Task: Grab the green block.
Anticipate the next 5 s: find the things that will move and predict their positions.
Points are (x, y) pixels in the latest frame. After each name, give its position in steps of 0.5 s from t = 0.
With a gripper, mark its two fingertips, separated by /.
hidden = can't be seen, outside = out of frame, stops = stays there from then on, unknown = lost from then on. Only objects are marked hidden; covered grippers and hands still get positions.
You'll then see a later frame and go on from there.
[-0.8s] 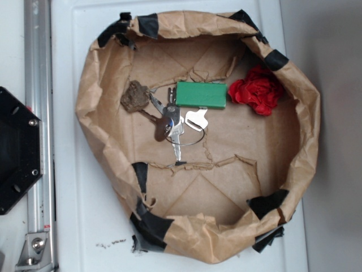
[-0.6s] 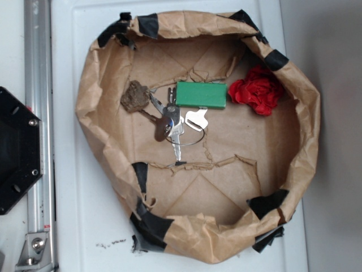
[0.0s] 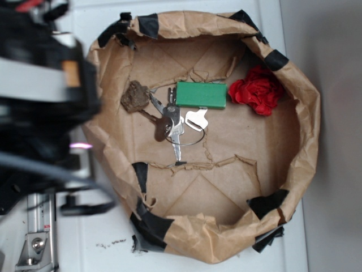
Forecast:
black robot gripper: (71, 74)/(71, 125) (181, 76)/(178, 124) (183, 76)/(178, 118) (186, 76)/(179, 116) (189, 76)/(181, 116) (195, 69)/(187, 109) (205, 65)/(198, 103) (216, 68)/(209, 103) (219, 71)/(212, 105) (215, 71)/(209, 105) (211, 73)/(205, 109)

